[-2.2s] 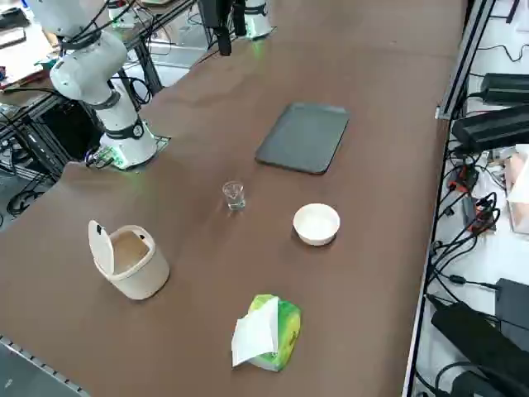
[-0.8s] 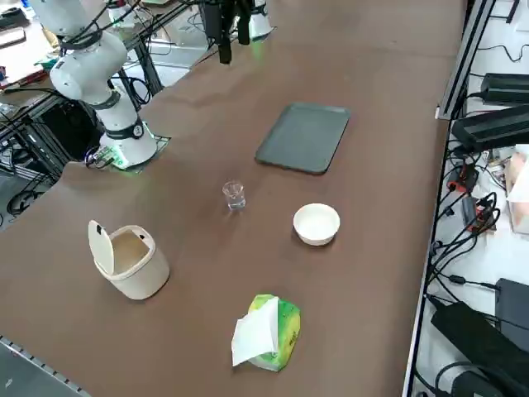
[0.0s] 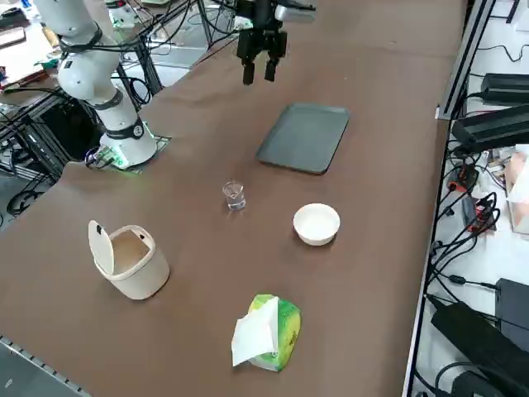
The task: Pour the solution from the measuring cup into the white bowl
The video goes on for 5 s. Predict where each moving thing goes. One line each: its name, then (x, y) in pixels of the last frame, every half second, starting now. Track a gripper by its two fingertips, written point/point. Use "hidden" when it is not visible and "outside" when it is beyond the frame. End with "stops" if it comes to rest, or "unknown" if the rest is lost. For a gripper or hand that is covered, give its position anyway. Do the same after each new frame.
gripper: (247, 83)/(269, 80) (244, 116)/(269, 120) (239, 135)/(266, 143) (231, 153)/(258, 165) (228, 166)/(255, 176) (229, 170)/(255, 179) (228, 178)/(254, 186) (228, 183)/(253, 192) (227, 190)/(252, 198) (225, 193)/(251, 201) (222, 194)/(247, 203)

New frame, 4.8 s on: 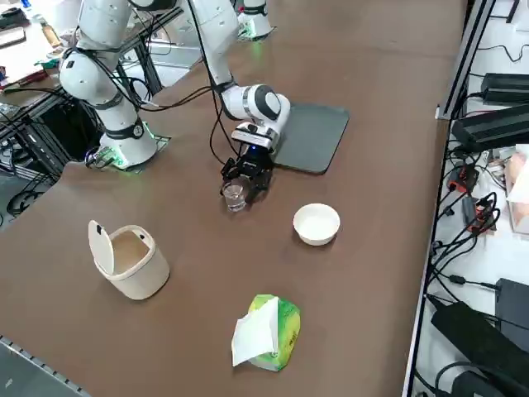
clear measuring cup: (234, 195) (234, 196) (233, 196) (235, 194) (239, 189) (242, 184) (266, 178) (289, 172) (298, 180) (302, 185) (304, 188)
gripper: (224, 194)/(249, 202) (222, 195)/(246, 203) (220, 197)/(244, 206) (220, 199)/(242, 207) (222, 198)/(243, 205) (229, 188)/(251, 196) (251, 179)/(275, 185) (277, 177)/(301, 182) (288, 186)/(312, 189) (294, 191)/(318, 194) (297, 199)/(321, 201)

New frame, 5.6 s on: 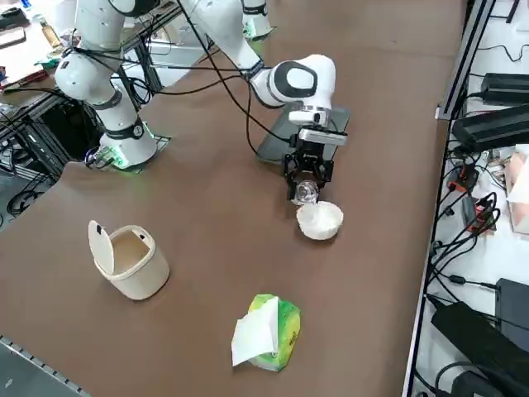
clear measuring cup: (306, 192) (307, 191) (308, 191) (308, 190) (305, 189) (301, 191) (298, 193) (296, 193) (295, 194) (295, 196) (301, 201)
gripper: (292, 199)/(314, 202) (294, 200)/(316, 202) (295, 198)/(316, 199) (293, 199)/(314, 199) (291, 195)/(310, 194) (289, 197)/(308, 194) (285, 200)/(303, 195) (283, 205)/(299, 198) (283, 205)/(296, 197) (288, 207)/(298, 198) (296, 213)/(303, 206)

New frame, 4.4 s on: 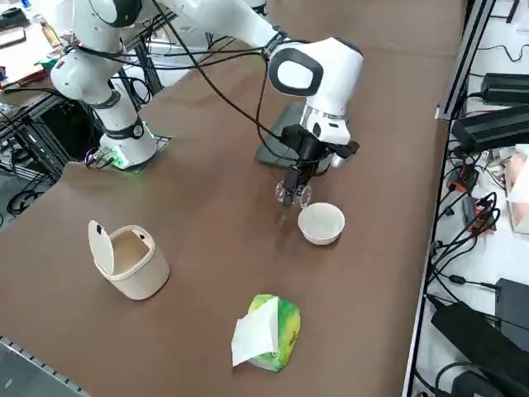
clear measuring cup: (293, 194) (300, 199) (302, 203) (302, 204) (303, 203) (307, 199) (298, 182) (279, 166) (247, 151) (238, 162) (229, 173)
gripper: (286, 205)/(297, 196) (294, 213)/(302, 205) (300, 213)/(303, 206) (300, 216)/(299, 209) (303, 218)/(298, 211) (306, 210)/(304, 205) (298, 192)/(307, 188) (264, 167)/(283, 168) (233, 155)/(256, 162) (223, 165)/(245, 174) (215, 180)/(235, 189)

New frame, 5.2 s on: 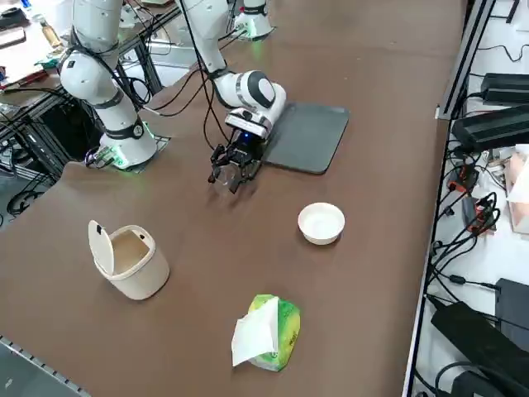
gripper: (212, 182)/(232, 191) (211, 181)/(230, 190) (207, 185)/(225, 194) (212, 188)/(231, 196) (211, 188)/(234, 199) (215, 187)/(239, 197) (221, 176)/(246, 188) (223, 167)/(246, 180) (233, 136)/(259, 150) (245, 90)/(274, 101) (248, 69)/(276, 70)

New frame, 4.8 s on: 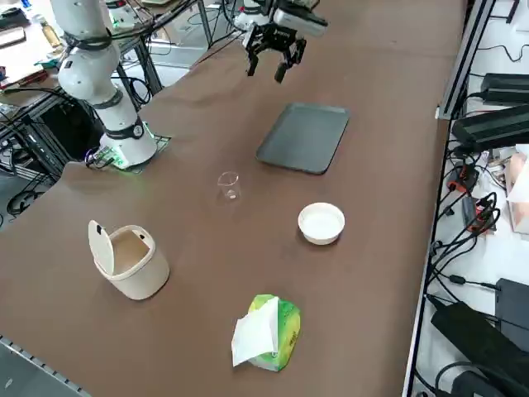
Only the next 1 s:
gripper: (248, 75)/(277, 82) (245, 68)/(270, 62) (230, 60)/(249, 43)

